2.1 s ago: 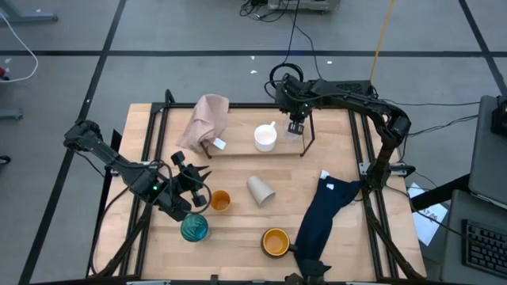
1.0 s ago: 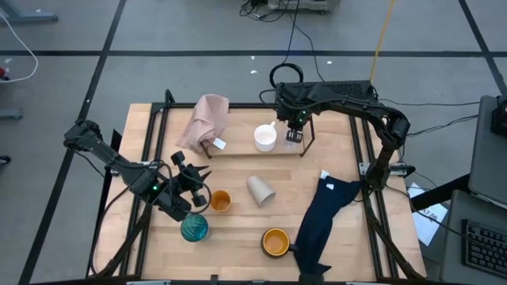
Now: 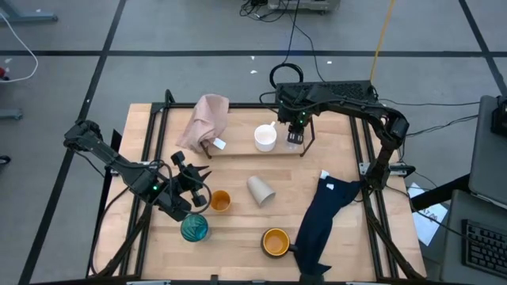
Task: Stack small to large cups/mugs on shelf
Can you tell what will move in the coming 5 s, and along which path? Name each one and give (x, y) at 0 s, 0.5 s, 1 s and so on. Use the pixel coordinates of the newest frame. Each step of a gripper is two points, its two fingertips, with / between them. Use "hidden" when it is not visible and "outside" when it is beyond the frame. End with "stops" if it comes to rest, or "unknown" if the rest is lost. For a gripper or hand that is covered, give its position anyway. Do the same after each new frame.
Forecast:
robot's left gripper: (209, 166)/(211, 170) (209, 166)/(211, 170) (209, 164)/(211, 169) (213, 165)/(215, 170) (184, 164)/(185, 170) (169, 166)/(170, 172) (173, 159)/(174, 164) (194, 204)/(193, 210) (204, 166)/(204, 172) (174, 153)/(174, 158) (180, 161)/(180, 167)
robot's right gripper: (292, 132)/(293, 127) (292, 127)/(293, 121) (295, 126)/(296, 119) (309, 149)/(309, 140) (321, 148)/(322, 140) (323, 150)/(323, 143) (319, 151)/(320, 143) (319, 149)/(320, 142) (319, 150)/(320, 143) (316, 151)/(317, 144) (311, 153)/(312, 146)

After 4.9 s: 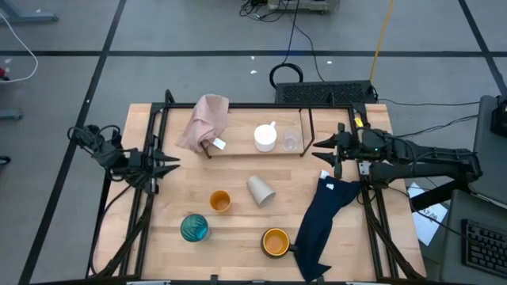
robot's right gripper: (312, 153)/(313, 145) (300, 162)/(300, 154) (298, 181)/(297, 172) (291, 189)/(291, 180) (279, 191)/(279, 183) (280, 190)/(281, 181) (276, 197)/(276, 187) (273, 196)/(273, 187) (269, 196)/(270, 186) (266, 192)/(267, 184) (266, 188)/(266, 188)

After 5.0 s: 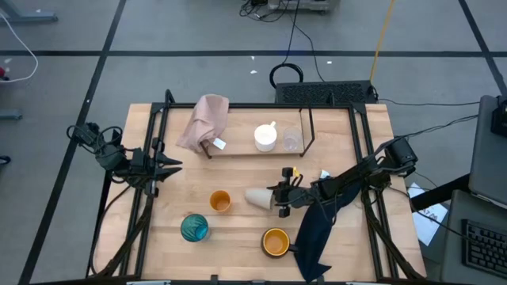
light grey tumbler: (260, 198) (259, 188) (261, 173) (265, 147) (260, 138) (249, 137) (248, 133) (245, 133) stops
robot's left gripper: (183, 164)/(183, 169) (183, 164)/(183, 169) (186, 167)/(186, 172) (193, 164)/(193, 169) (204, 160)/(207, 165) (220, 156)/(224, 160) (234, 160)/(237, 163) (243, 163)/(247, 167) (244, 153)/(248, 157) (244, 146)/(247, 149) (241, 144)/(245, 147)
robot's right gripper: (266, 188)/(266, 188) (267, 178)/(267, 178) (270, 163)/(270, 163) (284, 139)/(284, 139) (272, 136)/(272, 136) (263, 133)/(263, 133) (261, 129)/(261, 129) (258, 129)/(258, 129) (258, 129)/(258, 129) (256, 130)/(256, 130) (255, 134)/(255, 134)

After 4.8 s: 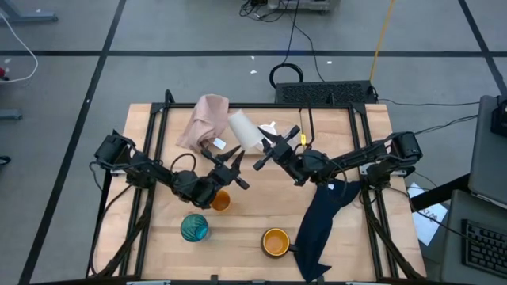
light grey tumbler: (246, 129) (246, 130) (246, 130) (243, 152) (246, 147) (247, 141) (245, 135) (243, 130) stops
robot's left gripper: (241, 144)/(245, 147) (241, 143)/(245, 146) (240, 141)/(244, 144) (236, 134)/(240, 137) (237, 143)/(241, 146) (235, 160)/(239, 164) (241, 159)/(245, 164) (243, 148)/(247, 152) (242, 146)/(246, 150) (241, 146)/(245, 150) (239, 141)/(243, 144)
robot's right gripper: (256, 133)/(256, 133) (255, 136)/(255, 136) (255, 140)/(255, 140) (254, 147)/(254, 147) (259, 141)/(259, 141) (260, 138)/(260, 138) (257, 129)/(257, 129) (254, 126)/(254, 126) (254, 126)/(254, 126) (254, 125)/(254, 125) (253, 130)/(253, 130)

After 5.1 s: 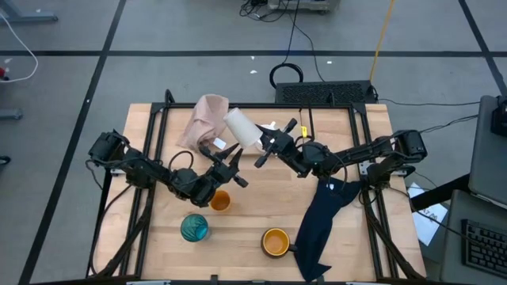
light grey tumbler: (243, 127) (242, 130) (242, 136) (241, 142) (242, 146) (243, 150) (244, 134) (242, 124) (236, 128) (237, 121) (255, 131)
robot's left gripper: (239, 141)/(243, 144) (239, 139)/(242, 142) (241, 141)/(241, 141) (239, 140)/(240, 141) (224, 149)/(226, 151) (215, 159)/(222, 166) (210, 162)/(218, 171) (206, 169)/(214, 178) stops
robot's right gripper: (252, 131)/(252, 131) (251, 137)/(251, 136) (249, 142)/(249, 141) (251, 139)/(251, 139) (255, 139)/(255, 139) (255, 142)/(255, 142) (254, 129)/(254, 129) (252, 117)/(252, 117) (247, 110)/(247, 110) (242, 107)/(242, 107) (266, 118)/(266, 118)

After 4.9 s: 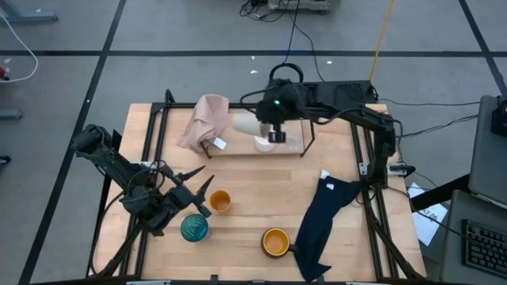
light grey tumbler: (251, 125) (268, 155) (275, 174) (281, 179) (288, 181) (288, 181) (286, 181) (290, 182) (294, 182) stops
robot's right gripper: (261, 114)/(261, 114) (277, 147)/(277, 147) (285, 169)/(285, 169) (289, 174)/(289, 174) (296, 176)/(296, 176) (293, 177)/(293, 177) (290, 175)/(290, 175) (297, 175)/(297, 175) (301, 175)/(301, 174) (301, 176)/(300, 173) (291, 158)/(291, 154)

